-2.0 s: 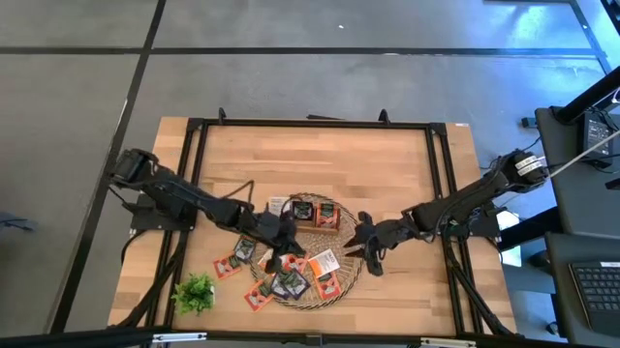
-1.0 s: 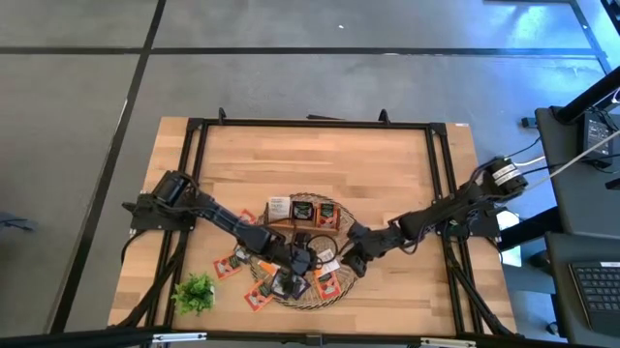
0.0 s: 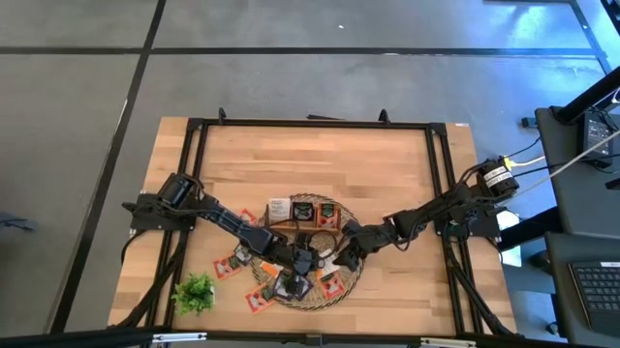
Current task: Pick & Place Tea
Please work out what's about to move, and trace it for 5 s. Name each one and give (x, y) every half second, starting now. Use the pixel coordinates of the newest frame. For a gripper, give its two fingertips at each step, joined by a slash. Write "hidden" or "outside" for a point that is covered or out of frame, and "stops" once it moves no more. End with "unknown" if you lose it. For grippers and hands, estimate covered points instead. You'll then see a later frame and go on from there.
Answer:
white and orange tea packet: (325, 265) (325, 264) (325, 264) (326, 264) (326, 264) (325, 265) (323, 241) (299, 210) (282, 210) stops
robot's left gripper: (315, 269)/(315, 269) (316, 269)/(316, 269) (316, 268)/(316, 268) (316, 268)/(316, 268) (316, 268)/(316, 268) (316, 269)/(316, 269) (282, 228)/(282, 228) (260, 220)/(260, 220) (250, 224)/(250, 224) stops
robot's right gripper: (332, 263)/(338, 256) (332, 263)/(336, 258) (332, 262)/(336, 257) (333, 262)/(336, 258) (332, 264)/(333, 262) (332, 266)/(332, 265) (329, 239)/(329, 238) (304, 212)/(304, 212) (289, 213)/(289, 213) (289, 211)/(289, 210) (290, 204)/(289, 199)

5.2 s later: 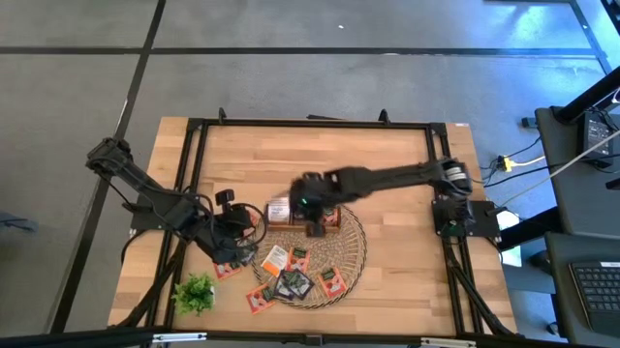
white and orange tea packet: (278, 210) (278, 210) (278, 210) (278, 210) (278, 209) (278, 207) (273, 209) (266, 211) (263, 213) (262, 213) (268, 205)
red tea packet: (332, 282) (332, 282) (332, 282) (332, 282) (332, 282) (331, 281) (330, 274) (330, 266) stops
dark purple tea packet: (245, 251) hidden hidden (245, 251) (245, 251) (244, 251) (244, 253) (244, 257) (243, 265) stops
red tea packet: (262, 299) (262, 299) (262, 299) (262, 299) (261, 299) (260, 298) (260, 300) (260, 303) (260, 308) stops
round woven placemat: (309, 251) (309, 251) (309, 251) (309, 251) (309, 251) (308, 249) (306, 247) (303, 246) (301, 245) (300, 244) (303, 240)
wooden tea organizer box: (303, 217) (303, 217) (303, 217) (303, 217) (303, 216) (302, 214) (298, 213) (292, 213) (288, 213) (287, 213) (293, 208)
robot's left gripper: (252, 224)/(252, 224) (286, 244)/(286, 244) (323, 273)/(323, 273) (324, 287)/(324, 287) (318, 279)/(318, 279) (316, 273)/(316, 273) (315, 273)/(315, 273) (316, 271)/(316, 271) (315, 271)/(315, 271) (315, 262)/(315, 262) (316, 261)/(316, 261)
robot's right gripper: (301, 214)/(300, 209) (334, 254)/(333, 249) (338, 271)/(337, 267) (336, 272)/(335, 268) (336, 286)/(334, 281) (332, 282)/(328, 271) (332, 287)/(327, 273) (332, 266)/(334, 253) (335, 256)/(340, 244) (339, 268)/(345, 256) (336, 266)/(342, 255)

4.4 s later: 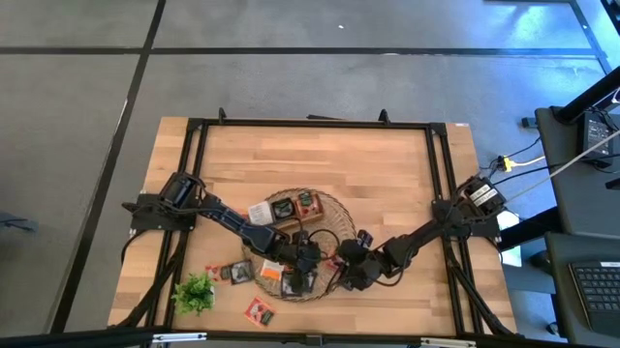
white and orange tea packet: (261, 215) (267, 207) (273, 199) (278, 193) stops
white and orange tea packet: (273, 267) (274, 259) (275, 250) (276, 244) (276, 244) hidden hidden hidden hidden hidden hidden
dark purple tea packet: (302, 280) (299, 276) (297, 271) (295, 267) stops
dark purple tea packet: (292, 284) (288, 278) (285, 272) (282, 268) stops
round woven placemat: (299, 245) (302, 240) (305, 236) stops
wooden tea organizer box: (286, 214) (292, 209) (298, 204) (302, 200) stops
robot's left gripper: (314, 265)/(314, 265) (315, 260)/(315, 261) (319, 263)/(319, 263) (324, 268)/(324, 268) stops
robot's right gripper: (339, 266)/(344, 254) (336, 268)/(342, 256) (331, 265)/(337, 253) (341, 257)/(346, 244) (351, 248)/(357, 235) (341, 254)/(344, 242) (340, 254)/(344, 245) (339, 261)/(344, 251) (339, 263)/(343, 253) (340, 262)/(342, 257) (342, 264)/(343, 260)

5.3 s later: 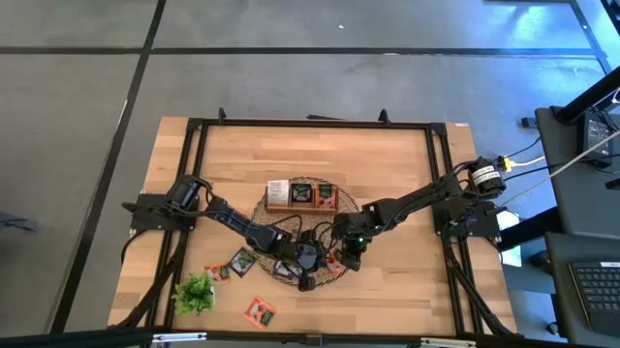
red tea packet: (333, 261) (332, 263) (330, 262) (321, 235) (325, 197) stops
robot's left gripper: (326, 266)/(326, 266) (329, 266)/(329, 266) (329, 269)/(329, 269) (307, 240)/(307, 240) (294, 219)/(294, 219) (293, 218)/(293, 218) (293, 218)/(293, 218) (293, 218)/(293, 218) (293, 218)/(293, 218) (293, 218)/(293, 218) (290, 236)/(290, 236)
robot's right gripper: (342, 264)/(343, 260) (342, 263)/(343, 260) (341, 264)/(341, 264) (329, 233)/(329, 233) (337, 181)/(337, 180) (339, 187)/(339, 187) (336, 193)/(336, 192) (334, 195)/(334, 195) (335, 197)/(335, 195) (335, 196)/(335, 191) (320, 225)/(320, 220)

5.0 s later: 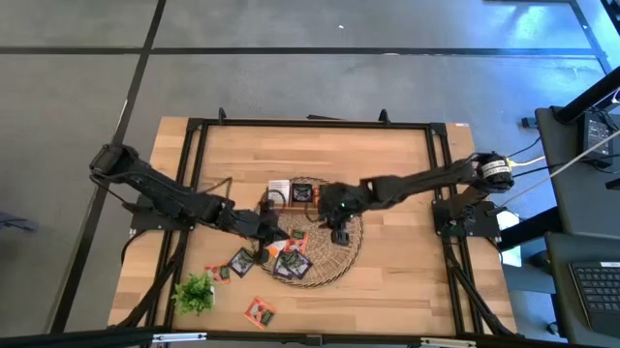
robot's left gripper: (290, 238)/(290, 238) (292, 254)/(292, 254) stops
robot's right gripper: (319, 227)/(319, 222) (310, 239)/(310, 233) (309, 239)/(310, 232) (308, 241)/(309, 227) (307, 236)/(312, 223) (308, 238)/(314, 228) (306, 244)/(313, 234) (301, 245)/(307, 238) (304, 242)/(306, 239) stops

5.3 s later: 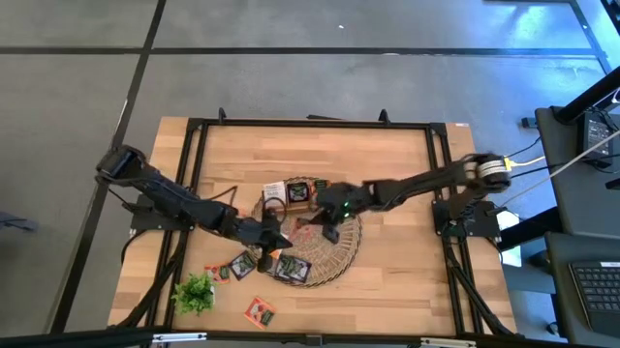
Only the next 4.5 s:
red tea packet: (303, 228) (321, 197) stops
robot's left gripper: (293, 246)/(293, 246) (293, 242)/(293, 242) (290, 241)/(290, 241) (281, 226)/(281, 226) (279, 223)/(279, 223) (280, 231)/(280, 231) (272, 255)/(272, 255) (269, 259)/(269, 259) (268, 259)/(268, 259) (268, 253)/(268, 253)
robot's right gripper: (310, 225)/(310, 225) (329, 194)/(329, 194) (329, 192)/(329, 192) (328, 196)/(328, 195) (328, 196)/(329, 193) (326, 189)/(327, 187) (312, 224)/(312, 221) (300, 232)/(300, 230) (295, 232)/(295, 225) (296, 232)/(296, 225)

